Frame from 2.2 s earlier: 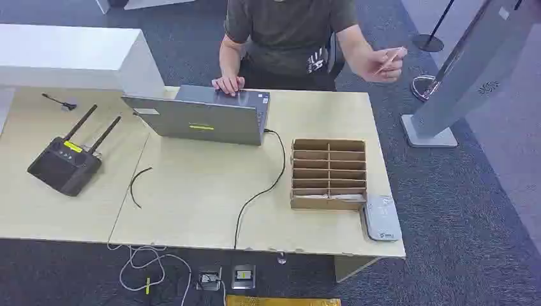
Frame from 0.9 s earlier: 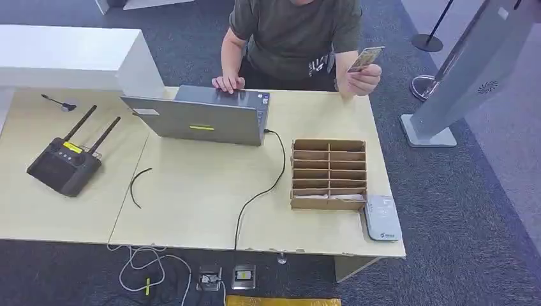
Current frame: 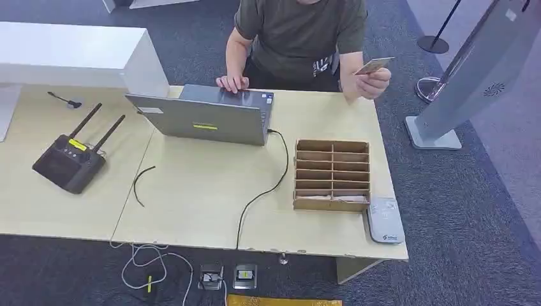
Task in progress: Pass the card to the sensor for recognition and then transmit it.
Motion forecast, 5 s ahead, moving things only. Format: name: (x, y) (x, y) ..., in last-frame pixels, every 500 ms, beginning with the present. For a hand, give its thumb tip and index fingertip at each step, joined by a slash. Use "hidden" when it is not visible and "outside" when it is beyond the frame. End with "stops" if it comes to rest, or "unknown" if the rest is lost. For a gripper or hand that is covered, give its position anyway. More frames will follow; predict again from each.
tan printed card: (374, 66) (385, 81) (403, 111) (421, 140) (435, 165) (434, 167) (425, 179) (407, 199) (396, 211) (395, 216) (393, 217)
human hand on the right: (365, 76)/(374, 74) (385, 79)/(390, 87) (402, 108)/(409, 113) (419, 136)/(429, 139) (422, 154)/(432, 155) (367, 127)/(370, 133) (327, 111)/(324, 121) (318, 112)/(315, 123) stops
five-fingered robot hand: outside outside outside outside (437, 174)/(451, 128) (438, 167)/(444, 143) (431, 172)/(430, 162) (410, 195)/(409, 186) (398, 211)/(394, 205) (396, 217)/(390, 212) (393, 219)/(386, 213)

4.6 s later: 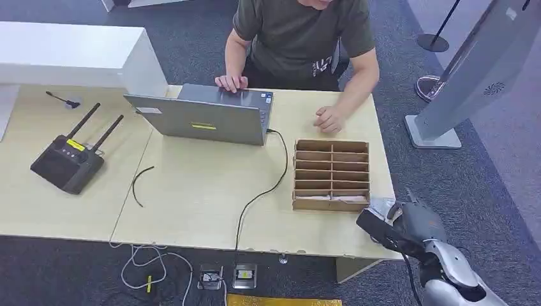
tan printed card: (395, 216) (392, 217) (404, 188) (411, 161) (406, 145) (384, 134) (349, 115) (318, 109) (306, 111) stops
human hand on the right: (318, 112)/(314, 124) (318, 112)/(314, 124) (319, 112)/(316, 124) (340, 115)/(344, 127) (371, 126)/(385, 139) (366, 130)/(372, 139) (343, 113)/(342, 120) (316, 108)/(316, 114) (305, 110)/(308, 116) stops
five-fingered robot hand: (396, 218)/(390, 213) (392, 219)/(385, 213) (408, 186)/(405, 177) (418, 158)/(413, 149) (413, 143)/(407, 133) (399, 145)/(403, 120) (386, 160)/(399, 112) (383, 174)/(400, 121) (389, 192)/(408, 139) (386, 206)/(403, 151) (376, 215)/(391, 162)

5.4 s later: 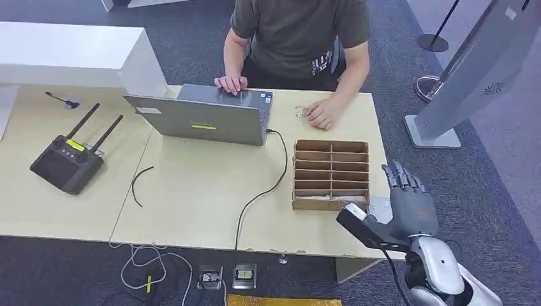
pale card: (349, 199) (349, 199) (349, 199) (349, 199) (349, 199) (349, 199) (349, 199) (349, 199) (349, 199) (349, 198) (349, 182)
five-fingered robot hand: (369, 217)/(385, 166) (363, 216)/(375, 171) (358, 224)/(370, 174) (353, 225)/(365, 175) (349, 223)/(360, 174) (346, 220)/(357, 172) (345, 217)/(354, 171) (345, 216)/(353, 174) (349, 207)/(353, 185) (352, 198)/(353, 188) (352, 181)/(353, 171)

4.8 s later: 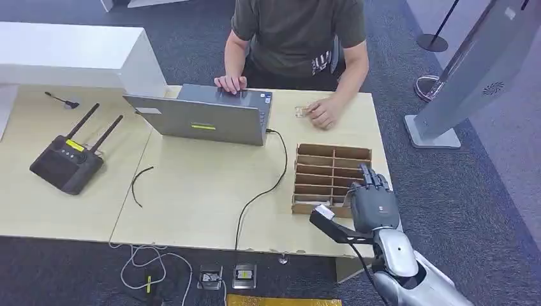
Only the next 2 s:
pale card: (349, 196) (348, 161) (344, 131) (329, 120) (314, 109)
human hand on the right: (306, 110)/(310, 117) (323, 113)/(328, 124) (335, 114)/(340, 128) (327, 110)/(330, 119) (318, 106)/(320, 110)
five-fingered robot hand: (352, 195)/(353, 185) (353, 161)/(352, 150) (354, 133)/(355, 120) (359, 137)/(376, 108) (363, 140)/(397, 96)

